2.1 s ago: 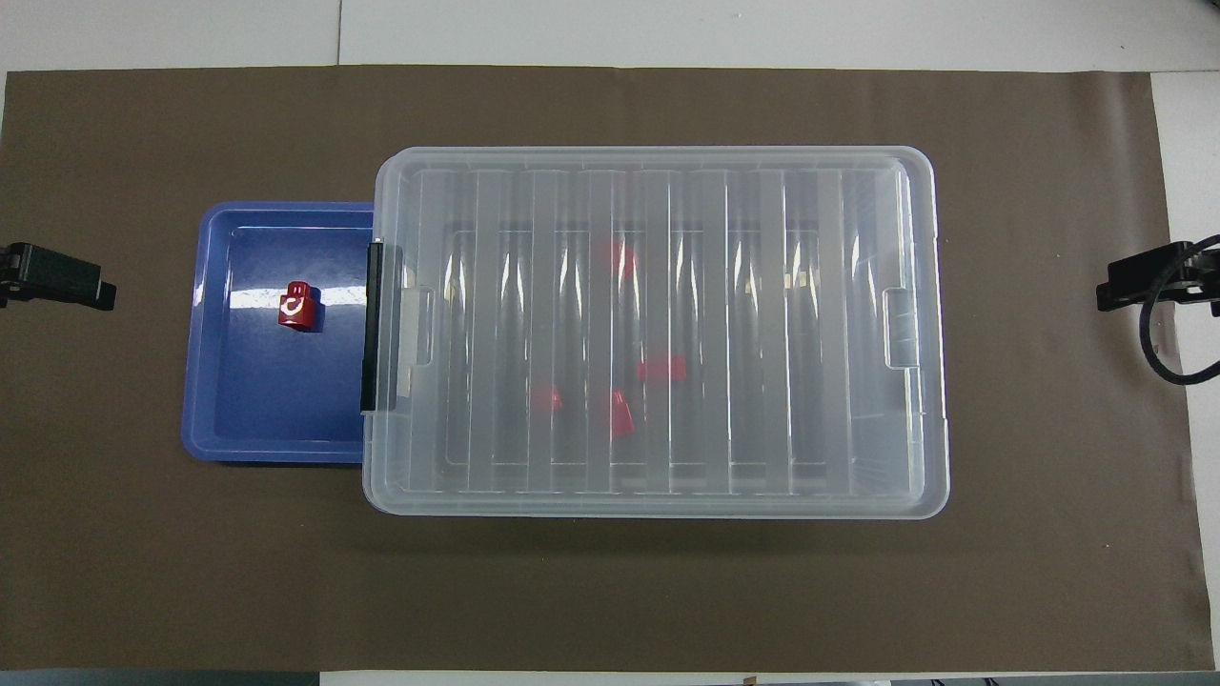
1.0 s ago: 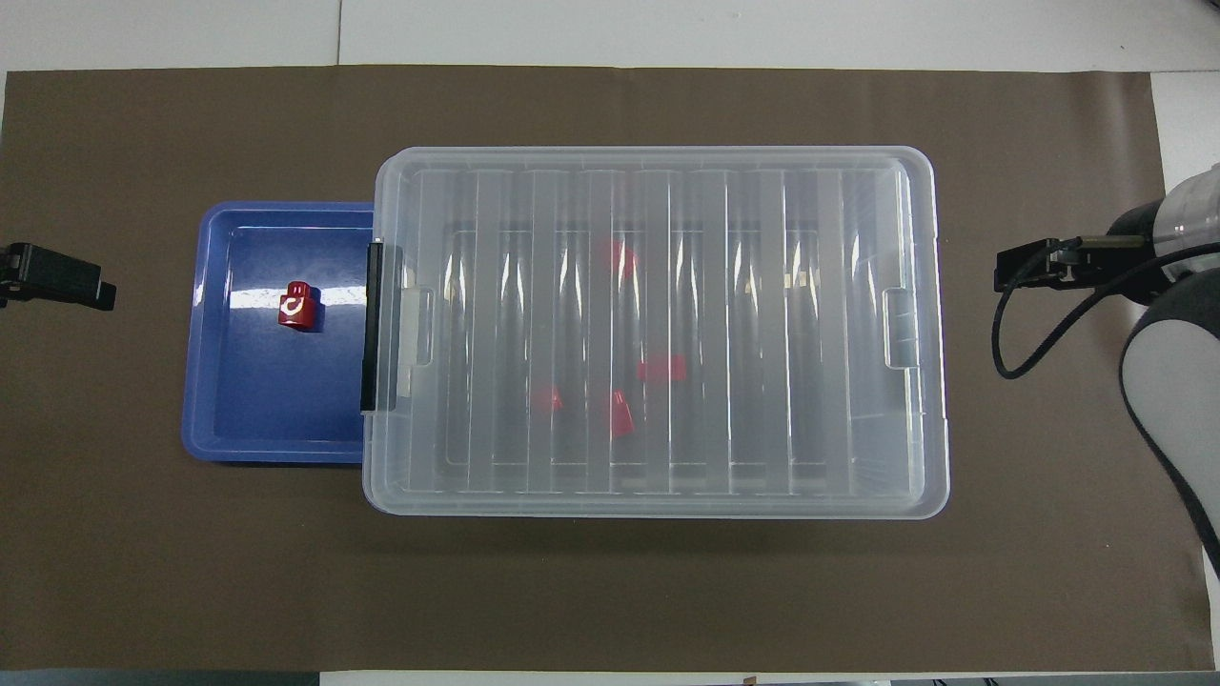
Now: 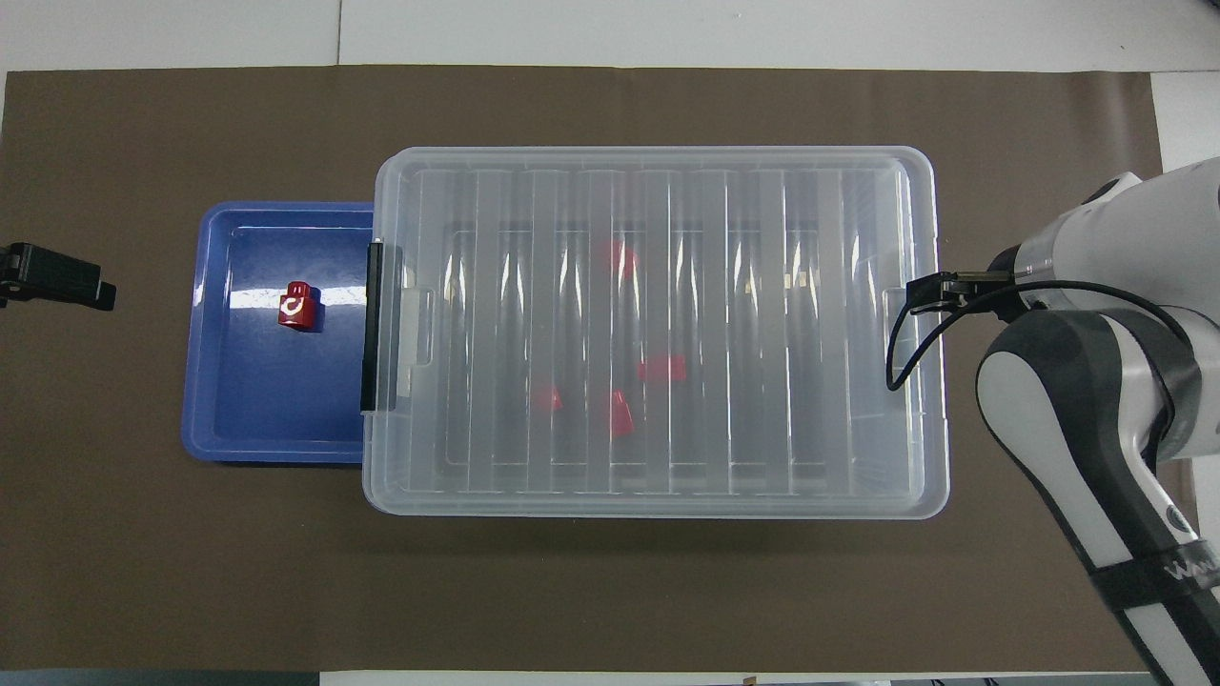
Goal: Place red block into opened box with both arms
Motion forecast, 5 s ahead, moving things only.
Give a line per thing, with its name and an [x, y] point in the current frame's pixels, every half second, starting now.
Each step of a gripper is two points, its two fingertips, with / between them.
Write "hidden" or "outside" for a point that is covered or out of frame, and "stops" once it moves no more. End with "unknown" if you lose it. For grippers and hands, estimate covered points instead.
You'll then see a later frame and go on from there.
clear plastic lid: [658, 332] [686, 332] [738, 332] [787, 333] [833, 333] [862, 333] stops
red block: [297, 305] [297, 305] [297, 305] [297, 305] [297, 305] [297, 305] [297, 305] [272, 294] [255, 278] [354, 286] [475, 311]
robot's left gripper: [95, 294]/outside [96, 294]/outside [156, 303]/[61, 299] [252, 306]/[172, 303] [304, 290]/[234, 289] [318, 295]/[252, 295] [314, 308]/[274, 308] [297, 308]/[273, 308] [241, 290]/[211, 289] [379, 301]/[347, 299] [503, 313]/[476, 314]
robot's right gripper: [1000, 307]/[919, 303] [1026, 308]/[946, 306] [1079, 306]/[999, 310] [1127, 309]/[1047, 315] [1174, 312]/[1094, 324] [1206, 312]/[1125, 327] [1210, 310]/[1129, 326] [1197, 284]/[1105, 298] [1214, 303]/[1110, 311] [1180, 307]/[1075, 311] [1183, 309]/[1078, 312]

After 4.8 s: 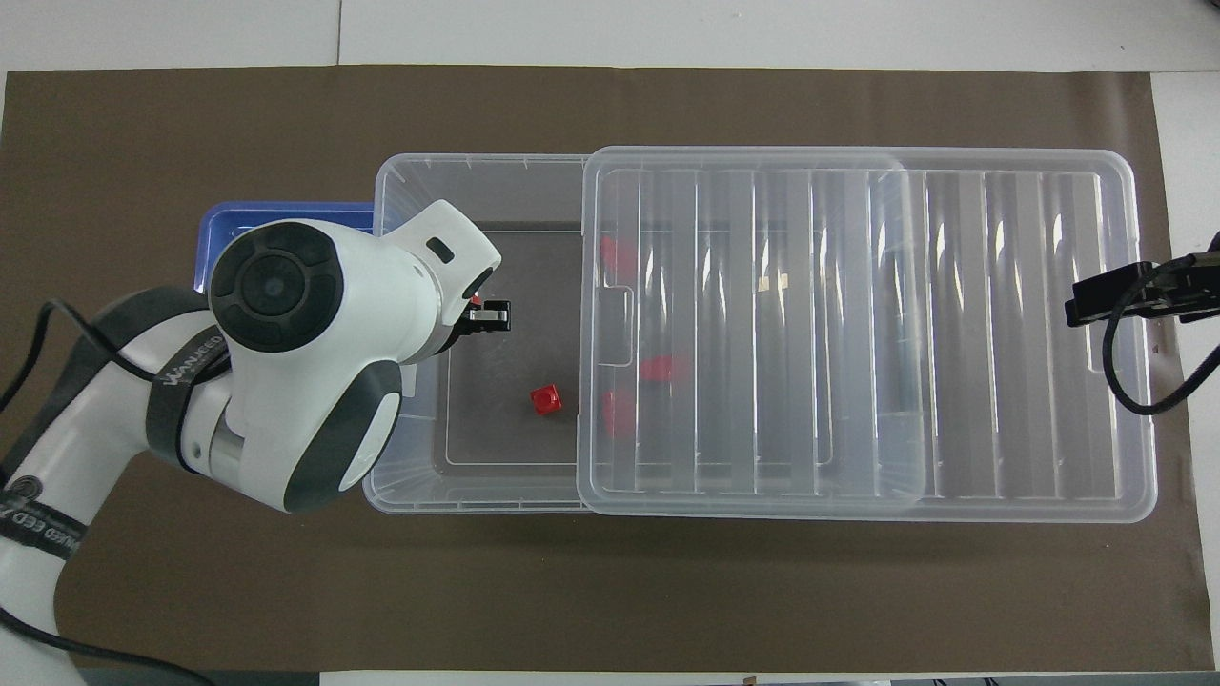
clear plastic lid: [864, 333] [864, 333] [864, 333] [864, 333] [864, 333] [864, 333] [864, 333] [858, 332] [806, 328] [746, 328] [691, 328]
red block: [475, 311] hidden [505, 316] stops
robot's left gripper: [475, 313]/[446, 313] [509, 317]/[483, 317] [516, 319]/[490, 322] [530, 306]/[465, 317] [505, 307]/[428, 320] [387, 283]/[303, 296] [239, 267]/[147, 276] [137, 269]/[38, 276] [123, 285]/[21, 292] [94, 290]/outside [103, 293]/[1, 301]
robot's right gripper: [1183, 309]/[1078, 312] [1183, 309]/[1078, 312] [1183, 309]/[1078, 312] [1183, 309]/[1078, 312] [1184, 310]/[1079, 313] outside/[1182, 307] [1204, 314]/[1203, 314] [1145, 318]/[1144, 318] [1089, 307]/[1089, 307] [1027, 303]/[1027, 303] [969, 304]/[968, 304]

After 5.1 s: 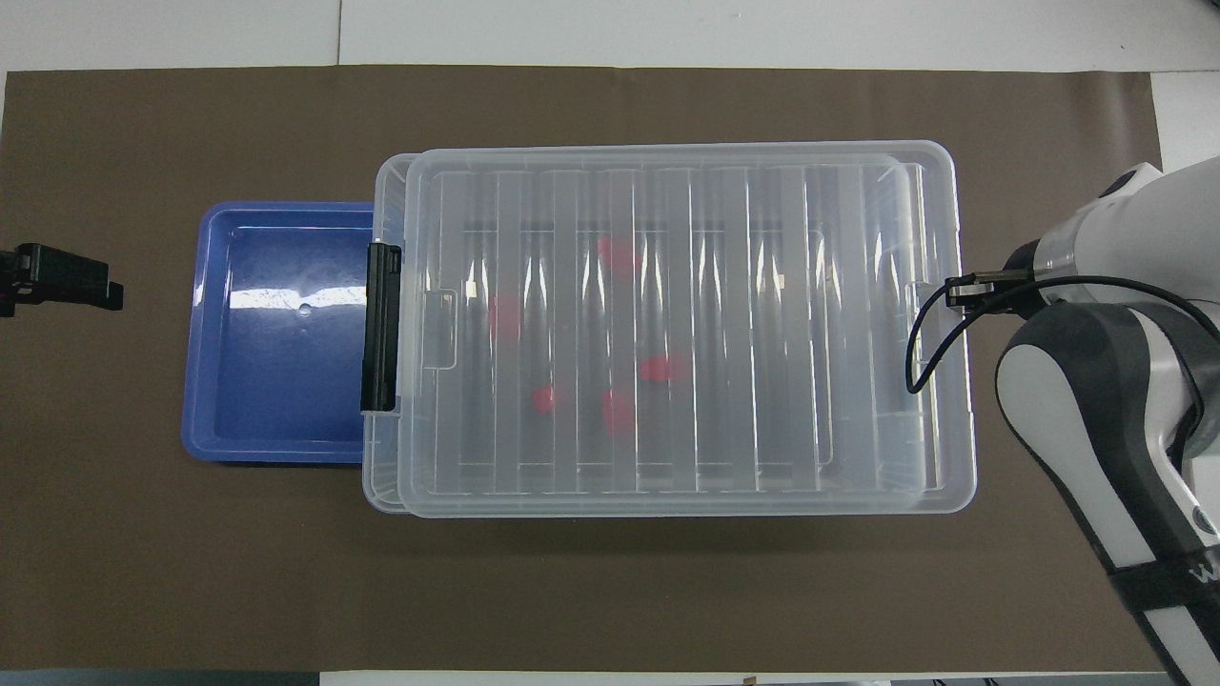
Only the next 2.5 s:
robot's right gripper: [966, 304]/[965, 304] [951, 306]/[950, 306] [950, 306]/[950, 306] [964, 307]/[964, 307] [1081, 310]/[1080, 310] [1171, 325]/[1110, 318]

